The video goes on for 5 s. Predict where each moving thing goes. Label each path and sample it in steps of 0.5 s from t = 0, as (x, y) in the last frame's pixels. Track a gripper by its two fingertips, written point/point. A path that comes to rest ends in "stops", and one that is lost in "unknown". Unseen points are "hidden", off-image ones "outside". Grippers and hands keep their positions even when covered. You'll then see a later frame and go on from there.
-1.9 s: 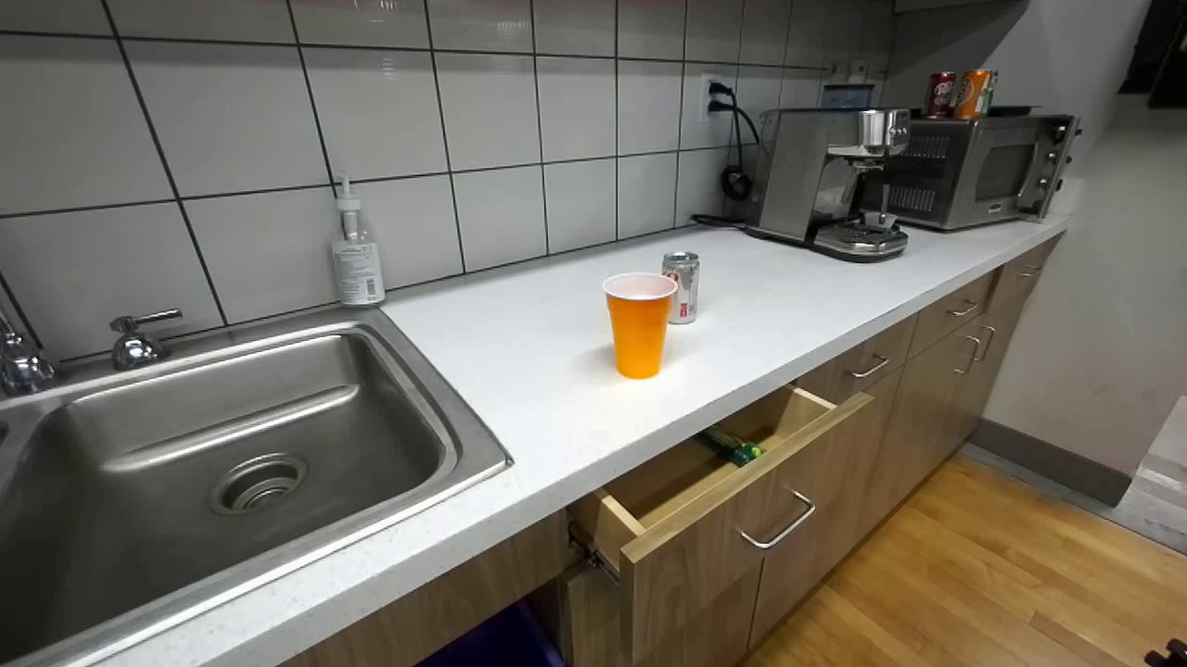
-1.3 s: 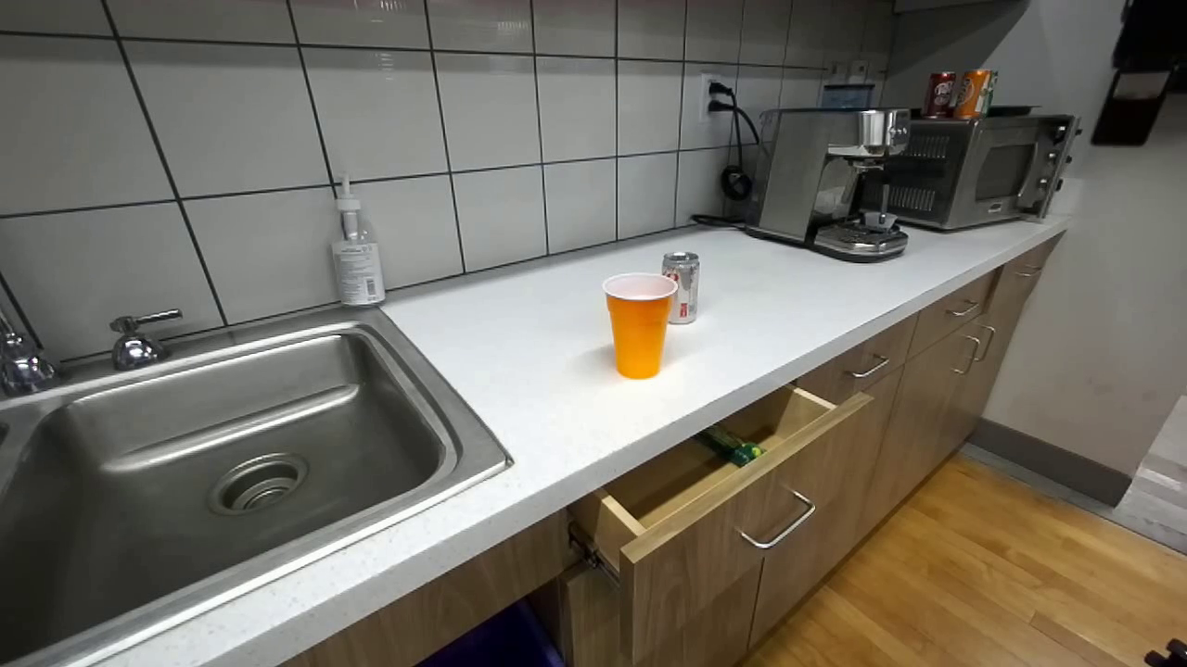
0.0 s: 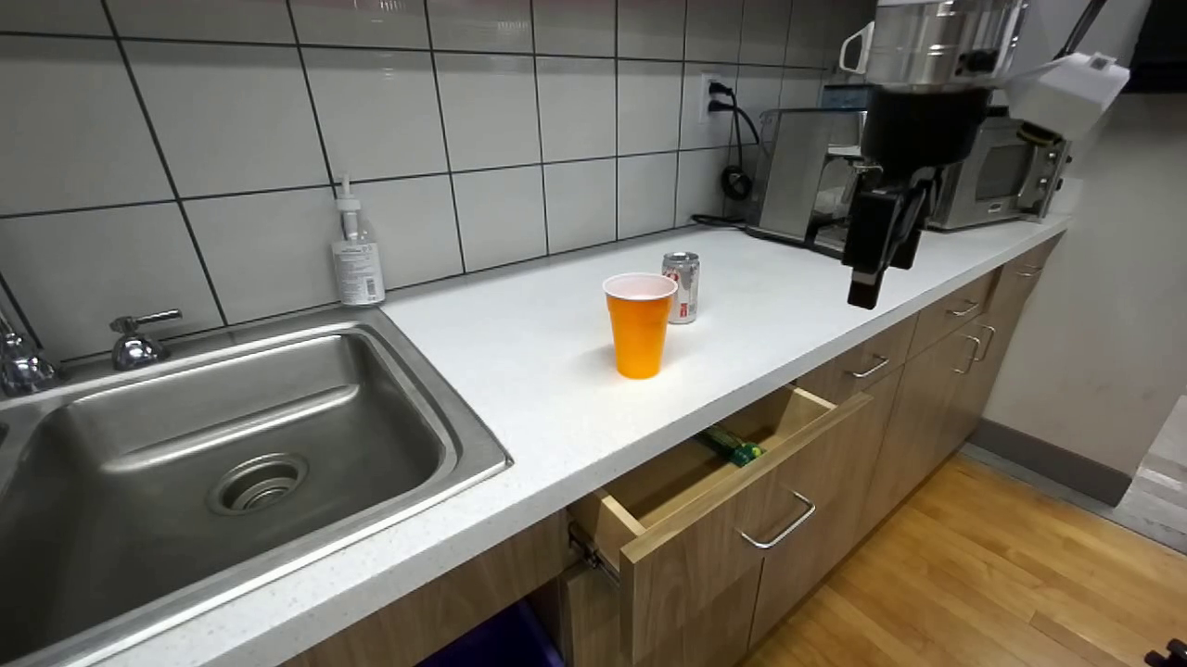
gripper: (892, 267)/(862, 305) (848, 302)/(812, 335) (839, 305)/(802, 337) (837, 308)/(800, 341) (802, 343)/(763, 373) (770, 372)/(728, 404) (764, 393)/(719, 425) (774, 408)/(728, 440) (774, 408)/(728, 440) (774, 410)/(728, 441) (779, 425)/(734, 458)

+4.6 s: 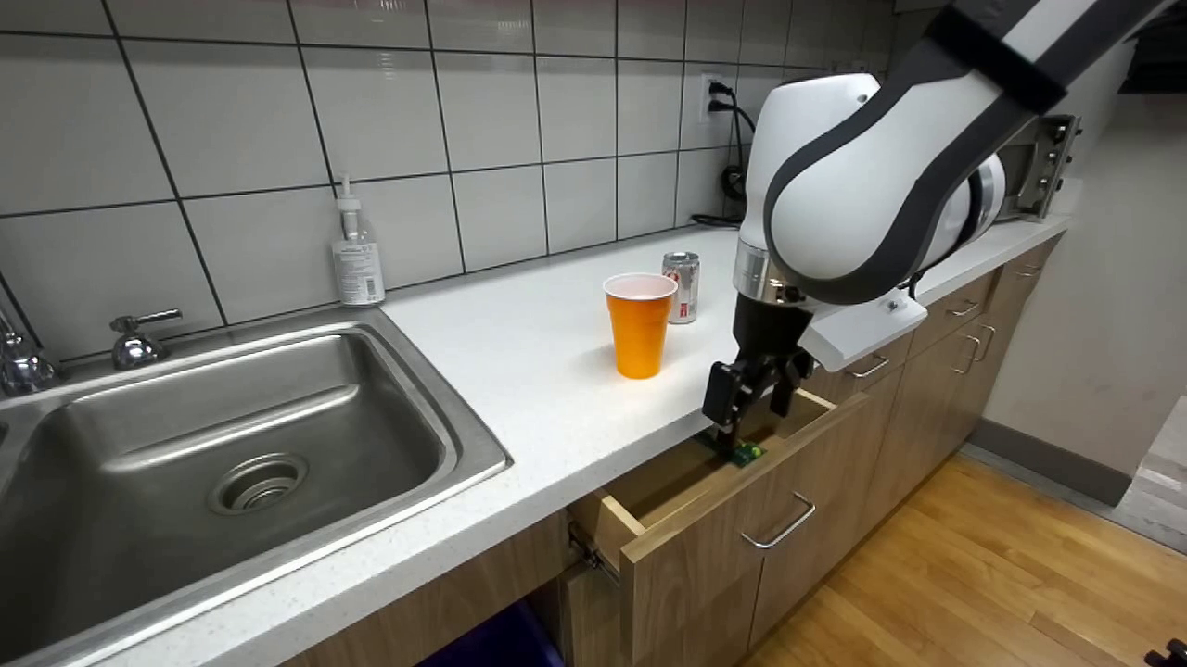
wooden drawer with metal handle: (727, 500) (727, 500) (727, 500) (727, 500) (727, 500) (727, 500) (728, 502) (730, 505) (732, 507) (742, 517) (755, 527)
green snack bar: (720, 441) (720, 441) (720, 441) (720, 441) (720, 441) (720, 441) (723, 443) (727, 445) (732, 448) (750, 460) (772, 473)
gripper: (775, 412)/(729, 444) (779, 426)/(735, 459) (777, 428)/(737, 462) (776, 433)/(738, 468) (774, 431)/(736, 466) (773, 430)/(734, 463) (772, 440)/(733, 473) (772, 443)/(733, 477) (783, 451)/(742, 484) (801, 465)/(759, 500) (826, 483)/(784, 521)

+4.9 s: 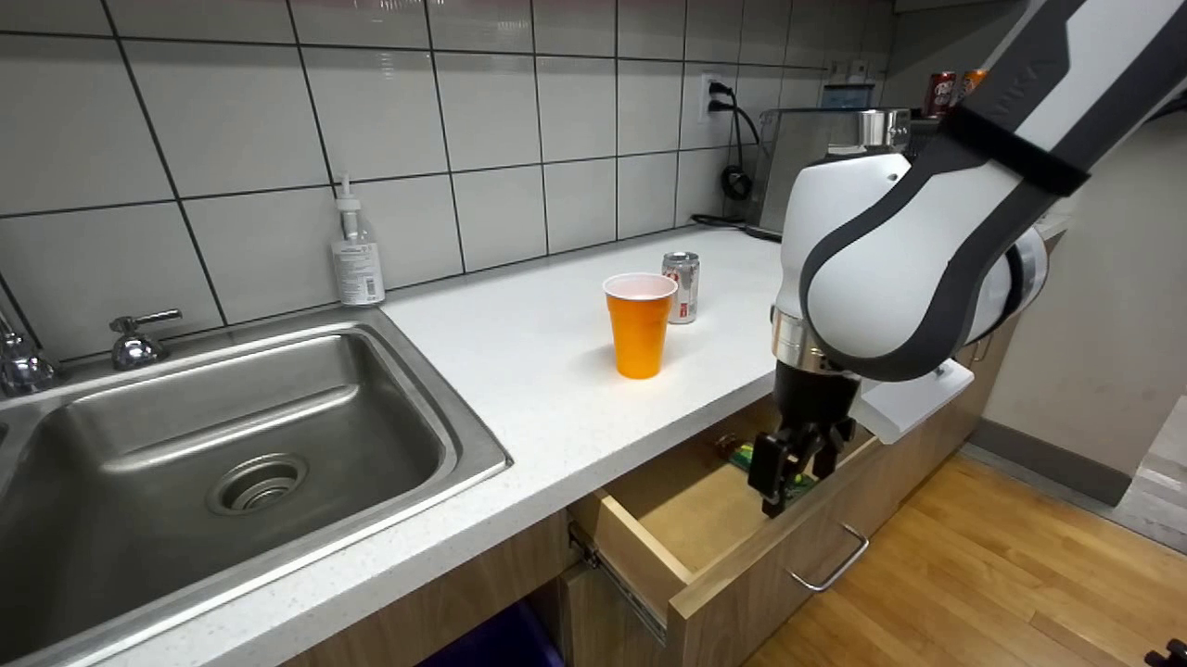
wooden drawer with metal handle: (751, 524) (767, 533) (777, 536) (786, 539) stops
green snack bar: (766, 469) (789, 484) (801, 492) (814, 499) stops
gripper: (818, 478)/(776, 515) (849, 499)/(807, 540) (872, 524)/(829, 569) (881, 526)/(834, 570) (880, 476)/(832, 516) (876, 410)/(827, 446) (870, 364)/(818, 393) (870, 368)/(818, 397) (867, 359)/(815, 388) (868, 302)/(814, 324) (857, 249)/(800, 264)

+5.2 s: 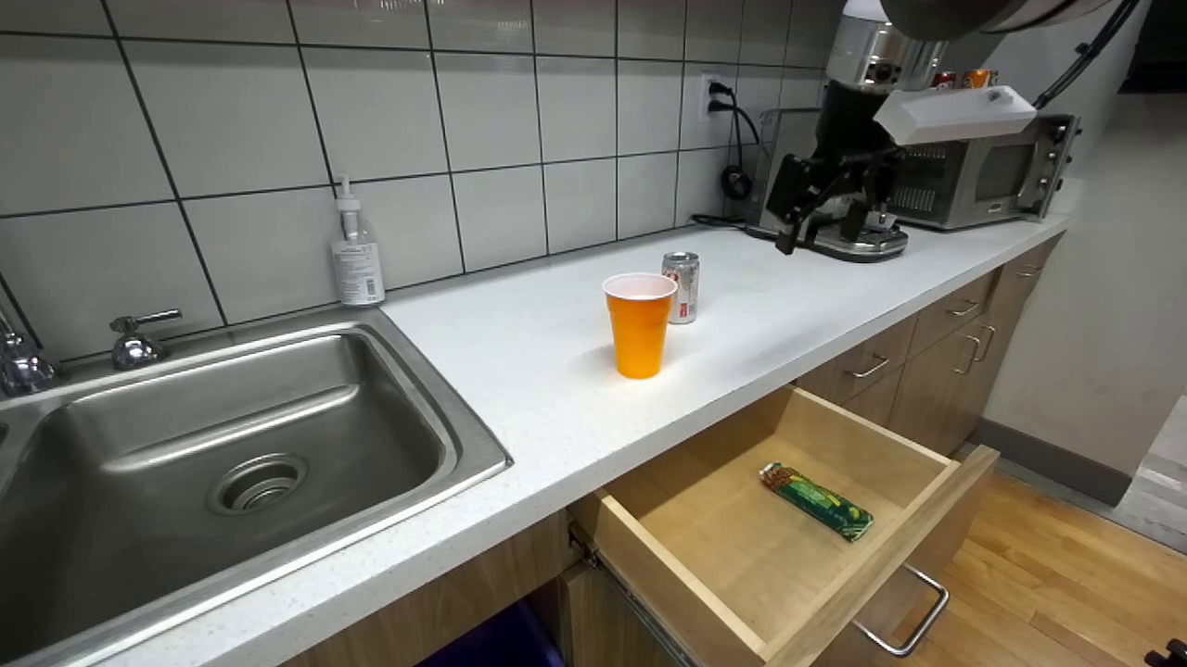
gripper: (845, 237)/(788, 252) (821, 224)/(767, 238) (801, 217)/(749, 230) (786, 209)/(737, 218) (764, 220)/(719, 229) (757, 228)/(713, 238) (754, 230)/(710, 241) (739, 235)/(695, 246) (721, 241)/(679, 252) (712, 252)/(670, 263) (708, 260)/(670, 271)

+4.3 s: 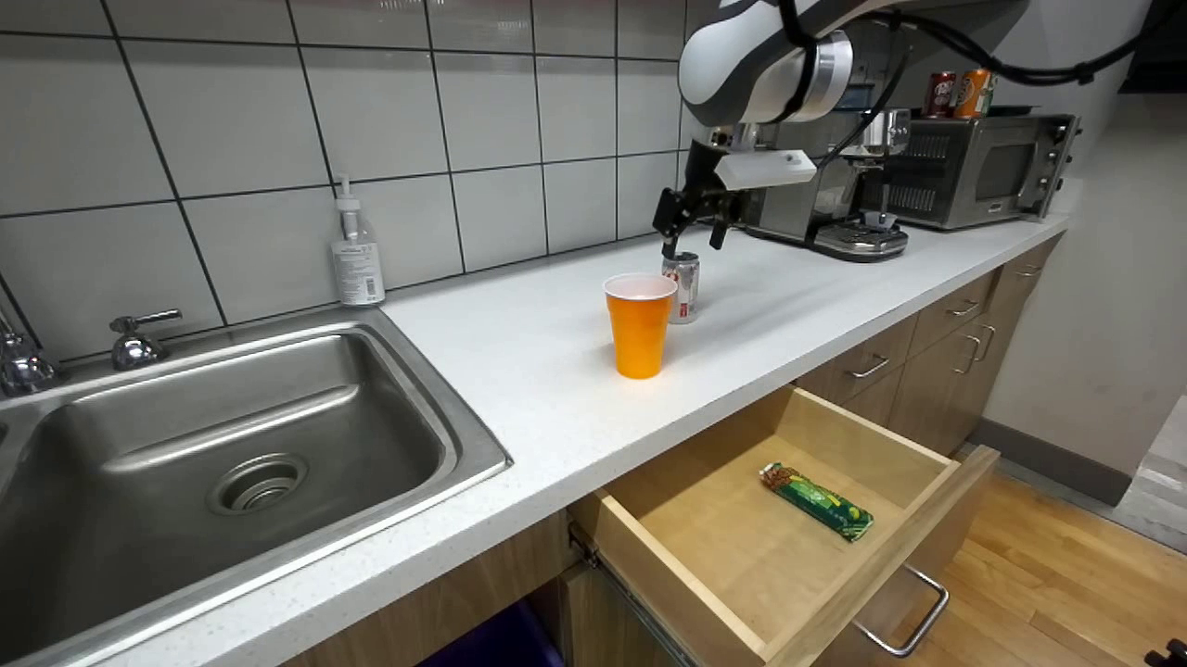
silver soda can: (681, 287) (681, 287) (681, 287) (680, 287) (673, 284) (676, 275) (692, 280) (713, 289) (725, 301) (730, 318) (727, 342)
gripper: (715, 246)/(672, 257) (711, 256)/(669, 267) (701, 266)/(673, 274) (700, 266)/(673, 273) (692, 261)/(665, 270) (694, 255)/(667, 264) (712, 256)/(684, 266) (732, 265)/(703, 277) (749, 271)/(719, 286) (750, 285)/(720, 301) (745, 311)/(715, 330)

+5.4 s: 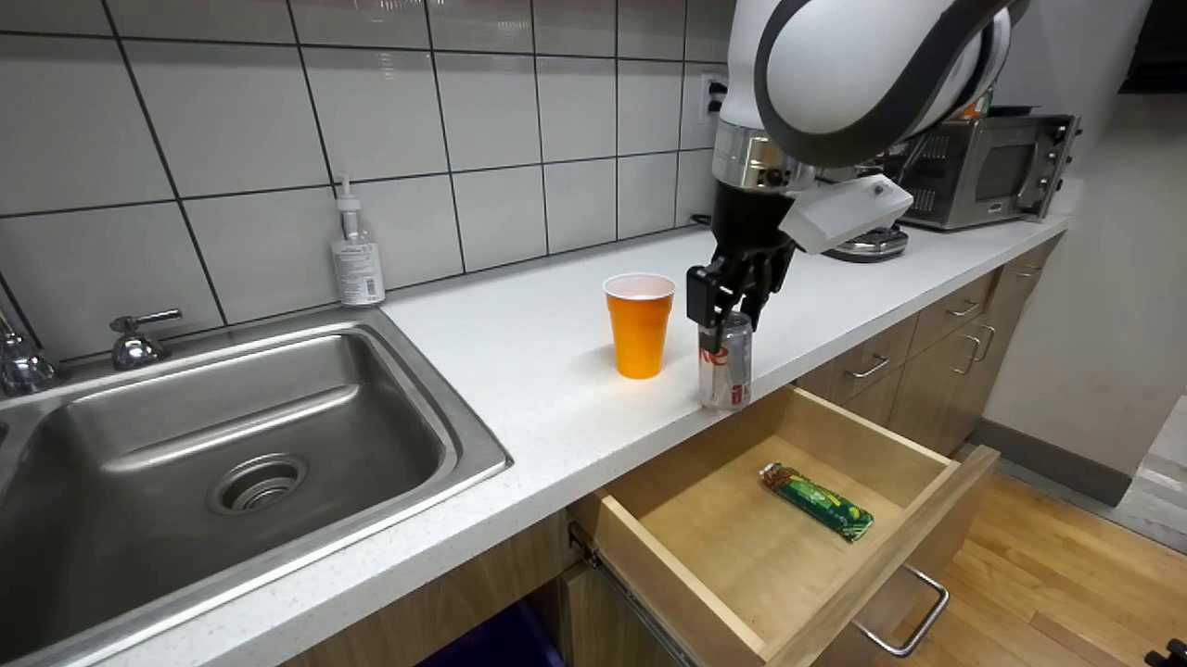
silver soda can: (725, 361) (741, 394) (759, 428) (780, 462) (778, 472) (771, 480) (757, 489) (743, 495) (731, 499) (725, 499) (721, 497)
gripper: (743, 328)/(712, 349) (749, 355)/(719, 379) (775, 387)/(747, 414) (797, 422)/(772, 454) (792, 430)/(768, 462) (787, 443)/(762, 473) (773, 451)/(748, 480) (759, 459)/(734, 487) (747, 465)/(722, 493) (739, 462)/(714, 490) (739, 461)/(711, 492)

